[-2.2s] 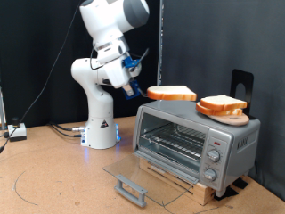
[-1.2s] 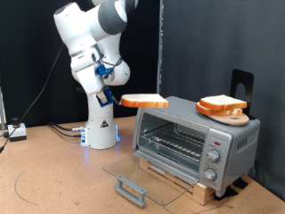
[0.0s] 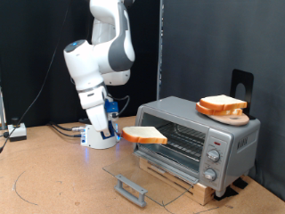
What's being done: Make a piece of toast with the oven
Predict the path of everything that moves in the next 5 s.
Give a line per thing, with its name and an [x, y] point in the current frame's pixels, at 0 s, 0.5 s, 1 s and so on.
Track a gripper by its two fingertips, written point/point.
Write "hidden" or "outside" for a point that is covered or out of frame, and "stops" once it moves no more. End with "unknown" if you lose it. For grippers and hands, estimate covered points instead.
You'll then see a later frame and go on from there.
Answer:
slice of bread: [144, 135] [162, 134] [175, 133] [172, 135] [171, 136] [174, 135] [177, 134] [178, 136] [177, 138] stops
spatula with blue grip block: [114, 131] [133, 130] [148, 129] [145, 130] [138, 130] [140, 129] [146, 129] [141, 130] [126, 130] [121, 125] [124, 107]
gripper: [108, 134]/[108, 129] [130, 134]/[128, 130] [147, 129]/[143, 126] [142, 132]/[138, 128] [135, 132]/[132, 128] [134, 132]/[130, 128] [144, 131]/[140, 127] [137, 133]/[134, 128] [120, 133]/[118, 128] [114, 132]/[113, 127] [121, 110]/[120, 107]

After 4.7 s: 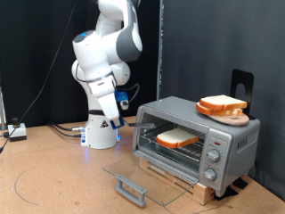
spatula with blue grip block: [122, 121] [126, 97] [136, 89] [155, 89] [171, 92] [182, 98] stops
gripper: [118, 124]/[117, 120] [122, 101]/[121, 99] [133, 92]/[131, 90] [155, 89]/[150, 87] [172, 94]/[167, 92] [183, 99]/[177, 96] [187, 100]/[180, 97] [191, 98]/[180, 94] [191, 82]/[179, 81] [183, 79]/[174, 79] [160, 84]/[154, 82]

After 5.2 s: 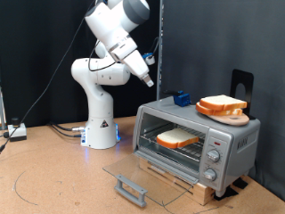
gripper: [151, 85]/[146, 83] [130, 90]/[127, 87] [129, 92]/[136, 83] [126, 95]/[139, 82] [116, 101]/[133, 84] [106, 109]/[124, 92] [87, 120]/[106, 103] [88, 119]/[106, 100] [71, 135]/[92, 118] [78, 132]/[92, 111] [81, 135]/[92, 113]

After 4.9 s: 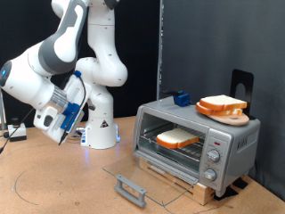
glass oven door with handle: [148, 180] [148, 180] [148, 180] [148, 180] [149, 178] [151, 168] [154, 157] [163, 146] [171, 138] stops
gripper: [80, 133]/[93, 111] [81, 153]/[93, 131] [80, 171]/[92, 149] [87, 177]/[98, 155] [104, 176]/[113, 155] [115, 159]/[120, 136] [121, 141]/[123, 118] [131, 127]/[131, 104] [141, 118]/[141, 96] [130, 121]/[134, 99] [126, 121]/[131, 99]

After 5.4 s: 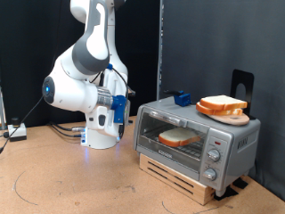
gripper: [131, 121]/[134, 97] [135, 127]/[139, 102] [142, 129]/[143, 102] [147, 136]/[148, 108] [150, 146]/[151, 117] [155, 157]/[157, 128] [164, 180]/[167, 151] [170, 192]/[173, 163] [183, 196]/[185, 168] [197, 190]/[197, 163] [206, 187]/[205, 161]

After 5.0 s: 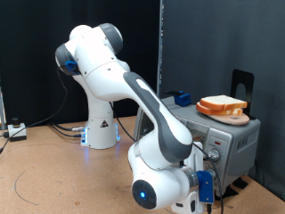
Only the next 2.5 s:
gripper: [206, 187]/[205, 161] [209, 180]/[209, 167] [209, 177]/[209, 174] [209, 177]/[208, 174] [209, 177]/[208, 173] [210, 180]/[208, 173]

